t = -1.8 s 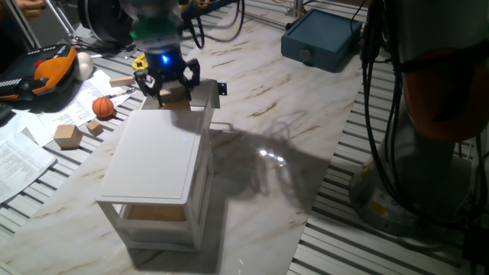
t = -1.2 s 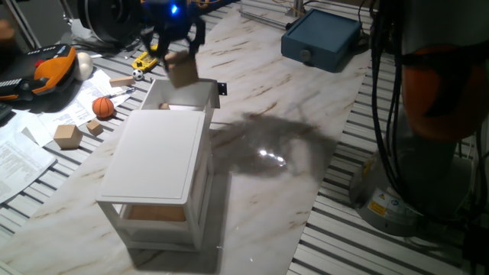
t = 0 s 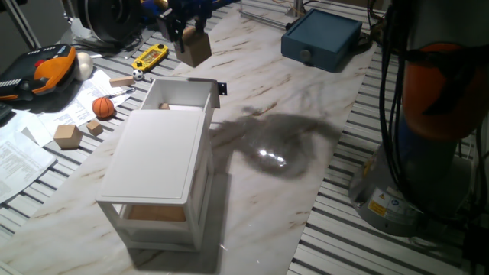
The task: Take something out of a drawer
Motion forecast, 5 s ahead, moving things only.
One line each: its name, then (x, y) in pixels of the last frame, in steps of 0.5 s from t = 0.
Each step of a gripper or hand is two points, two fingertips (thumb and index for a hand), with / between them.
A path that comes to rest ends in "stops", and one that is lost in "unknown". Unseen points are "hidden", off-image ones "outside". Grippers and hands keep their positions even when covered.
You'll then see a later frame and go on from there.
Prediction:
wooden cube: (193, 47) (197, 47) (198, 52) (198, 57) (201, 65) (202, 73) (203, 78) (205, 85) (205, 89) hidden hidden
human hand: outside outside outside outside outside (48, 0)/(50, 4) (51, 1)/(54, 5) (53, 2)/(57, 7) (54, 3)/(58, 8) stops
gripper: (181, 49)/(199, 38) (187, 48)/(201, 37) (188, 52)/(198, 41) (191, 60)/(198, 49) (194, 68)/(201, 56) (194, 77)/(202, 65) (195, 82)/(203, 70) (197, 88)/(205, 77) (197, 92)/(205, 80) (197, 94)/(205, 82) (196, 99)/(204, 88)

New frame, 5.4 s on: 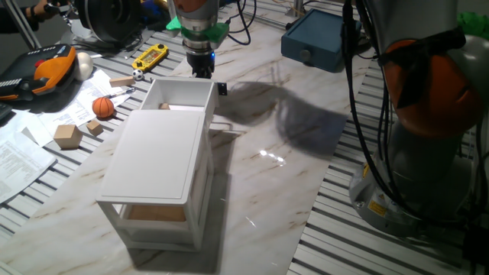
gripper: (196, 99)/(204, 88) (196, 98)/(205, 87) (194, 98)/(207, 82) (193, 89)/(202, 77) (188, 78)/(192, 73) (177, 70)/(177, 70) (168, 78)/(168, 78) (165, 74)/(165, 74) (167, 69)/(167, 69) stops

